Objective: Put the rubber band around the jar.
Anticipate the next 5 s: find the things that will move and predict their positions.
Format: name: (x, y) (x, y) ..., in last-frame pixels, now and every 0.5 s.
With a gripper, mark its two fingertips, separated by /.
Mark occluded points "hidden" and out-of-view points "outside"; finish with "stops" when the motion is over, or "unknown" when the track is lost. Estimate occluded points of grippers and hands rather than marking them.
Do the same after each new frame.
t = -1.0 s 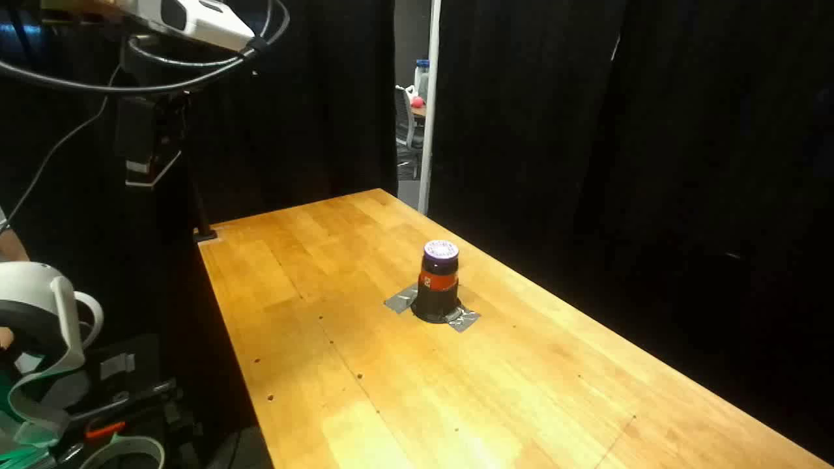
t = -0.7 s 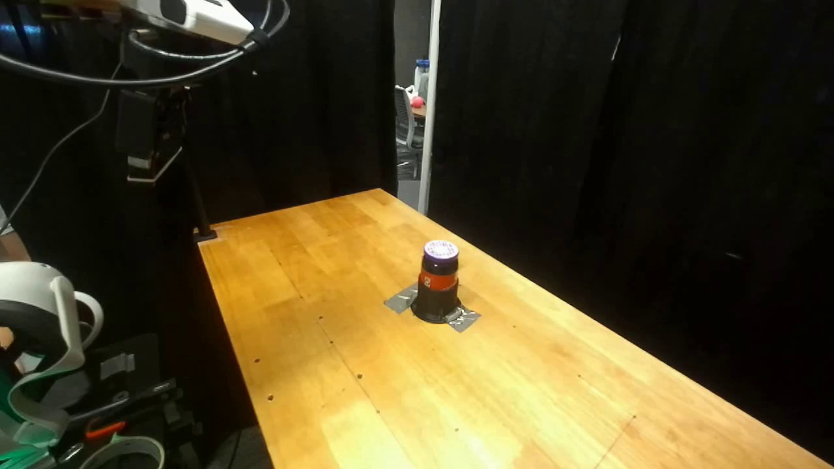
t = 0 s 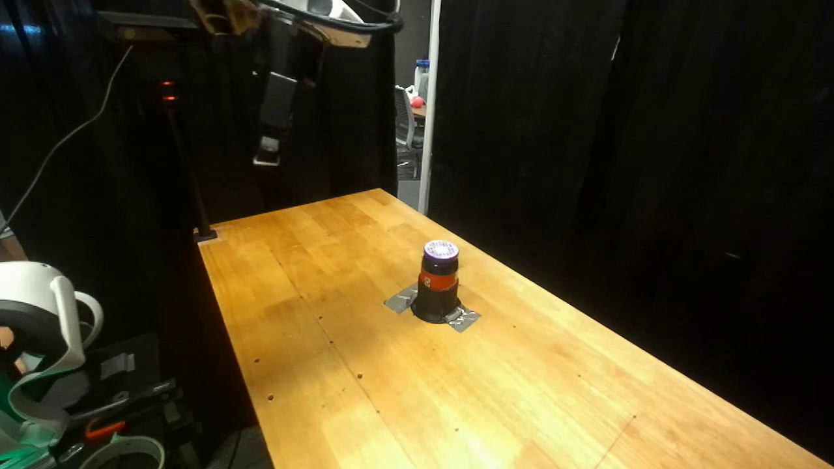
thin rubber band: (267, 156) (377, 164) (443, 197) (445, 216) (447, 236) (448, 254) (450, 256) (456, 257) (458, 258) (446, 260) (441, 261)
gripper: (265, 170)/(267, 166) (387, 177)/(371, 170) (453, 210)/(432, 197) (466, 241)/(445, 225) (456, 260)/(438, 241) (456, 269)/(438, 249) (458, 269)/(441, 249) (464, 269)/(449, 249) (465, 271)/(450, 251) (452, 274)/(438, 253) (444, 275)/(432, 252)

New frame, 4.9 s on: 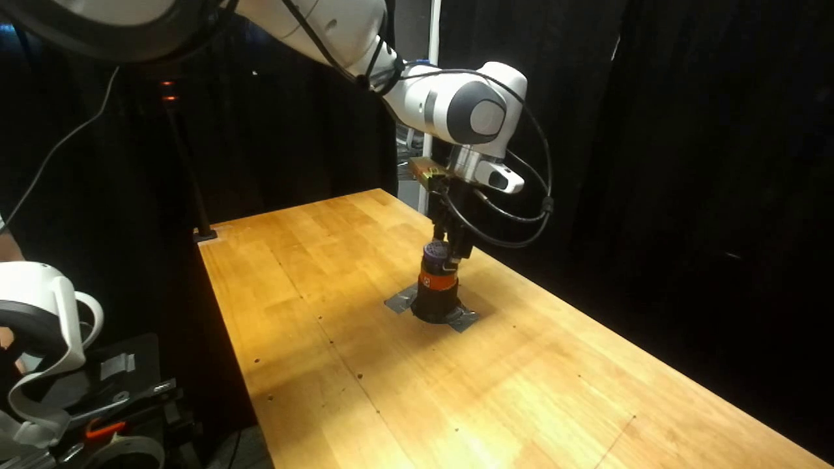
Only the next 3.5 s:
thin rubber band: (443, 259) (434, 267) (429, 271) (431, 273) (439, 271) stops
gripper: (448, 273)/(436, 251) (435, 280)/(425, 256) (422, 283)/(415, 256) (409, 285)/(406, 263) (402, 279)/(401, 273) (414, 265)/(413, 262) (419, 251)/(418, 249) (372, 271)/(369, 255)

